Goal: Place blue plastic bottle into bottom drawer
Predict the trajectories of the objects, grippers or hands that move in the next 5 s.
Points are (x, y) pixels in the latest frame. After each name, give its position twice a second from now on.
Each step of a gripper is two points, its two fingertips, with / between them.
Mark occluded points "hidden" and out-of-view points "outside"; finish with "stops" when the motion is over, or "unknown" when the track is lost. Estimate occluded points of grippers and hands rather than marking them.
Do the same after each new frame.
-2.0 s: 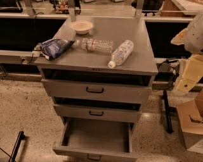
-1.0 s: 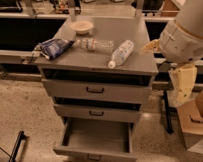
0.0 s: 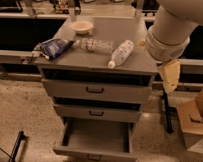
white robot gripper with yellow fingers: (135, 46)/(167, 92) (131, 44)/(164, 89) (121, 41)/(156, 79) (113, 45)/(150, 75) (106, 49)/(143, 70) (101, 53)/(137, 68) (101, 55)/(136, 68) (104, 57)/(134, 69) (108, 60)/(130, 69) (111, 62)/(126, 68) (109, 59)/(124, 67)

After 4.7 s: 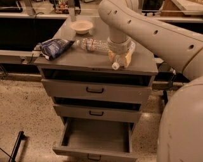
blue-label plastic bottle with white cap: (124, 54) (129, 51) (147, 46) (165, 67) (161, 69) (153, 82) (143, 97) (140, 104) (129, 126) (121, 135) (122, 134)
white robot gripper with yellow fingers: (112, 62)/(126, 68) (114, 57)/(129, 66) (129, 50)/(143, 63) (146, 65)/(157, 82) (143, 65)/(153, 83) (138, 75)/(146, 92) (130, 86)/(135, 104) (128, 93)/(133, 111) (120, 115)/(126, 131) (115, 123)/(119, 139) (115, 122)/(119, 137)

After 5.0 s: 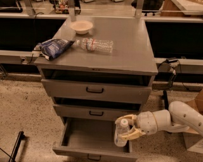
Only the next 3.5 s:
blue-label plastic bottle with white cap: (122, 134) (112, 127) (108, 126) (109, 129) (112, 134) (112, 138) (111, 140) (110, 141)
white robot gripper with yellow fingers: (115, 122)/(119, 137) (108, 117)/(109, 131) (105, 117)/(105, 130) (106, 120)/(105, 132) (110, 125)/(108, 136) (111, 129)/(108, 140) (110, 132)/(107, 142) (109, 133)/(106, 143)

